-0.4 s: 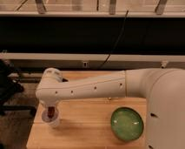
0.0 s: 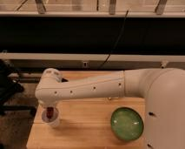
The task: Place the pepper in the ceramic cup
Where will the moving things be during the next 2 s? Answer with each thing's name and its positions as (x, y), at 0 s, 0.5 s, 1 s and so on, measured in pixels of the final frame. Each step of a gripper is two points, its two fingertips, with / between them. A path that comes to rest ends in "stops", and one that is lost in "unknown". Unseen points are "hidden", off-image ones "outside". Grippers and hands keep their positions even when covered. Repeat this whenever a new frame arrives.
robot's right gripper: (54, 110)/(41, 111) (59, 109)/(34, 112) (59, 109)/(34, 112) (60, 108)/(36, 111) (62, 107)/(38, 109)

